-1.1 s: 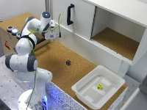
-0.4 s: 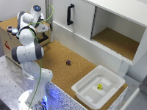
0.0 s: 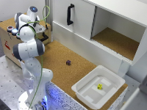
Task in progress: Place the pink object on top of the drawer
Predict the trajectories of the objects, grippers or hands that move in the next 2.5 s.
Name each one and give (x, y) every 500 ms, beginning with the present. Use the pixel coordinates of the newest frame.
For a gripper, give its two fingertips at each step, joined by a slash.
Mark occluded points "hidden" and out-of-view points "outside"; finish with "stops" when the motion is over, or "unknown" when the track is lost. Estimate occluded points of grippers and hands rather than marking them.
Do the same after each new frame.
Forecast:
gripper: (30, 27)/(27, 28) (30, 25)/(25, 26) (31, 24)/(24, 26) (35, 28)/(27, 31) (36, 29)/(28, 32) (36, 30)/(28, 32)

